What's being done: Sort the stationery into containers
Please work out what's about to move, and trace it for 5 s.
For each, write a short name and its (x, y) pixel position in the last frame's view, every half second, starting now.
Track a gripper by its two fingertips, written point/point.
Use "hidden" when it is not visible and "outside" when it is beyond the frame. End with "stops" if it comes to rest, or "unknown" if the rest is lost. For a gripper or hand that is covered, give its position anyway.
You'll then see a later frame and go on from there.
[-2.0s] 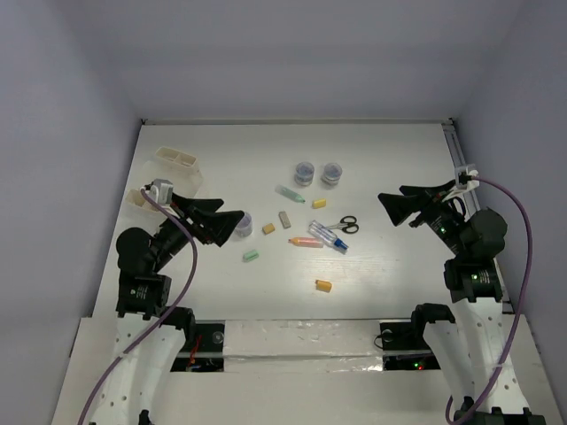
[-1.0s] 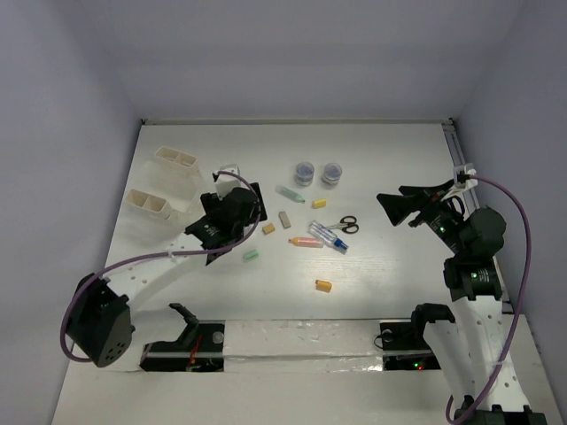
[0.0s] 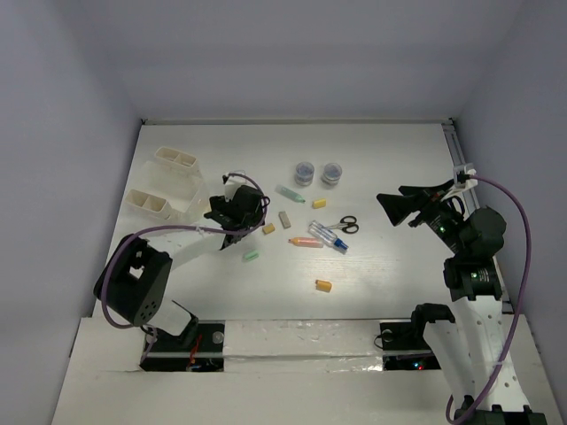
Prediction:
clear jar of paper clips: hidden hidden hidden hidden hidden (151, 173) (151, 176) (160, 188) hidden (162, 189) (162, 189)
robot's left gripper: (227, 218)/(253, 214) (233, 221)/(250, 218) (228, 136)/(247, 130) (144, 142)/(161, 132) (135, 157)/(153, 148) (138, 167)/(155, 159) (138, 172)/(154, 164) (133, 174)/(157, 162) (190, 136)/(218, 129) (282, 157)/(309, 160) (296, 163)/(322, 167)

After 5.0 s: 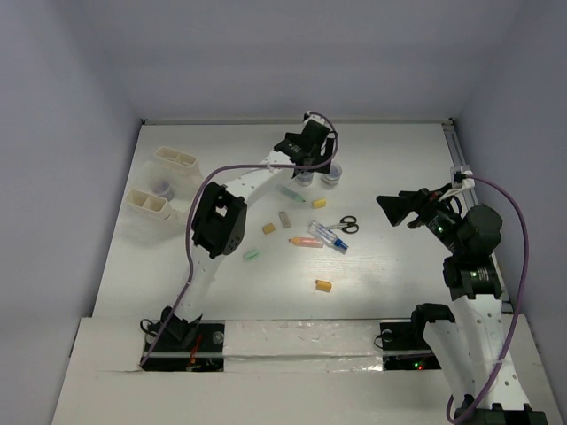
clear jar of paper clips: (304, 174) (303, 174) (294, 170) hidden (165, 186) (171, 187) (180, 191) stops
robot's left gripper: (296, 163)/(322, 167) (293, 168)/(313, 171) (287, 162)/(304, 164) (146, 156)/(164, 148) (151, 180)/(168, 172) (154, 184)/(172, 175) (153, 174)/(183, 161) (292, 146)/(325, 149) (321, 174)/(349, 182) (322, 173)/(347, 180) (322, 172)/(336, 177)
robot's right gripper: (378, 196)/(397, 192) (378, 196)/(397, 192) (377, 196)/(397, 192) (377, 197)/(397, 193) (377, 197)/(397, 193) (377, 197)/(397, 193) (377, 197)/(397, 193) (387, 193)/(409, 191) (389, 192)/(412, 191) (388, 192)/(410, 191) (385, 194)/(406, 192)

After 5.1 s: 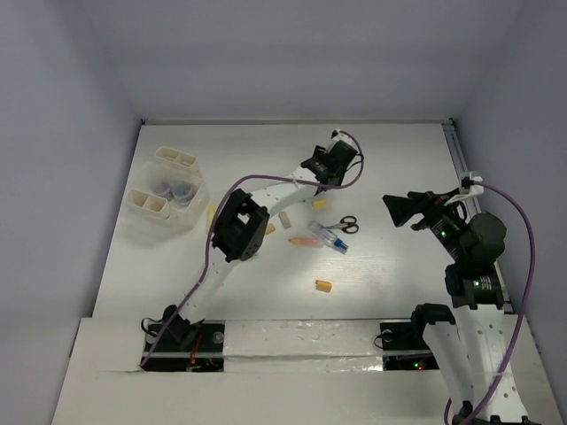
robot's left gripper: (316, 171)/(330, 176) (176, 147)/(195, 140) (167, 188)/(184, 182) (167, 191)/(191, 182) (173, 181)/(203, 170) (222, 199)/(252, 198) (209, 192)/(242, 196) (187, 192)/(222, 195) (175, 192)/(212, 193) (173, 192)/(210, 193) (170, 193)/(207, 193)
robot's right gripper: (384, 194)/(406, 192) (383, 195)/(404, 192) (383, 196)/(404, 193) (383, 196)/(404, 193) (383, 196)/(404, 192) (376, 199)/(384, 197) (310, 208)/(321, 204) (267, 219)/(286, 209) (261, 227)/(278, 217) (264, 230)/(271, 225) (263, 228)/(270, 223)

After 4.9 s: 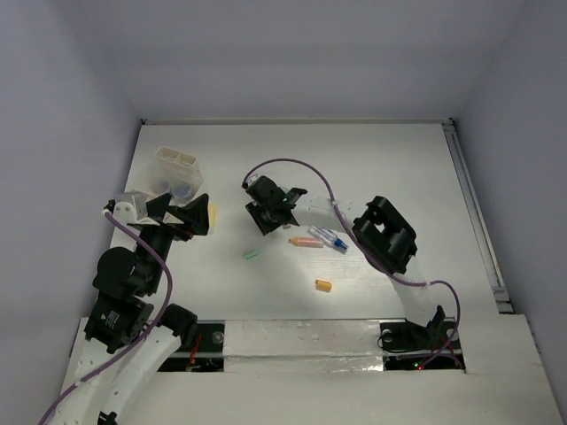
robot's left gripper: (170, 193)/(207, 193) (168, 193)/(204, 192) (163, 193)/(200, 190) (162, 193)/(199, 190) (163, 193)/(200, 190) (163, 193)/(200, 190) (163, 193)/(200, 190) (163, 193)/(200, 190) (217, 188)/(246, 184) (280, 205)/(300, 202) (275, 212)/(290, 210)
robot's right gripper: (263, 228)/(271, 223) (235, 199)/(243, 194) (179, 149)/(185, 144) (176, 151)/(182, 146) (179, 156)/(185, 152) (184, 159)/(190, 155) (182, 159)/(193, 153) (190, 162)/(201, 155) (301, 141)/(311, 141) (334, 215)/(343, 215) (331, 223)/(341, 222)

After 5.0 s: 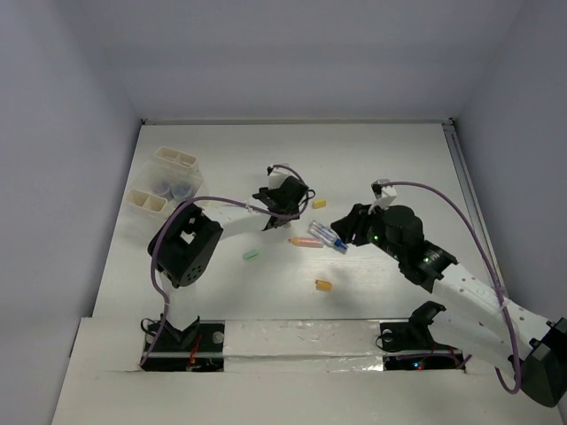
robot's left gripper: (274, 212)/(289, 211) (276, 215)/(287, 214) (280, 212)/(285, 212) (202, 131)/(207, 128) (172, 135)/(176, 133) (175, 143)/(180, 141) (176, 144)/(181, 142) (176, 152)/(181, 150) (167, 145)/(185, 138) (223, 118)/(245, 114) (245, 177)/(265, 178)
robot's right gripper: (331, 223)/(341, 221) (325, 231)/(334, 228) (323, 230)/(333, 228) (324, 231)/(333, 228) (326, 228)/(335, 225) (325, 229)/(334, 226) (325, 230)/(334, 227) (324, 231)/(333, 228) (324, 232)/(333, 228) (328, 233)/(337, 231) (333, 240)/(351, 239)

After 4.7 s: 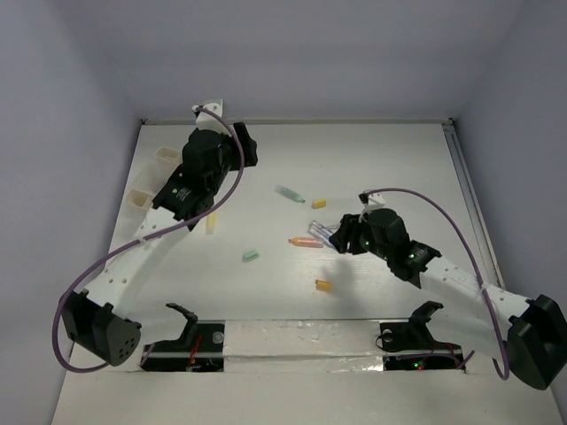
clear glue bottle with blue cap: (328, 236) (328, 236) (328, 236) (328, 236) (320, 227) (309, 216) (299, 210) (288, 234) (279, 254) stops
robot's left gripper: (233, 144)/(254, 143) (244, 185)/(264, 189) (239, 187)/(259, 193) (239, 187)/(259, 193) (240, 187)/(260, 193) (240, 188)/(260, 193) (253, 189)/(269, 199) (257, 199)/(274, 222) (262, 215)/(280, 240) (273, 233)/(284, 255) (274, 237)/(282, 257)
robot's right gripper: (330, 237)/(343, 235) (334, 238)/(351, 236) (331, 243)/(346, 241) (329, 245)/(340, 243) (333, 247)/(338, 245) (329, 237)/(334, 235) (307, 219)/(310, 217) (286, 243)/(286, 240) (296, 261)/(295, 257) (297, 258)/(296, 254) (297, 256)/(296, 252)

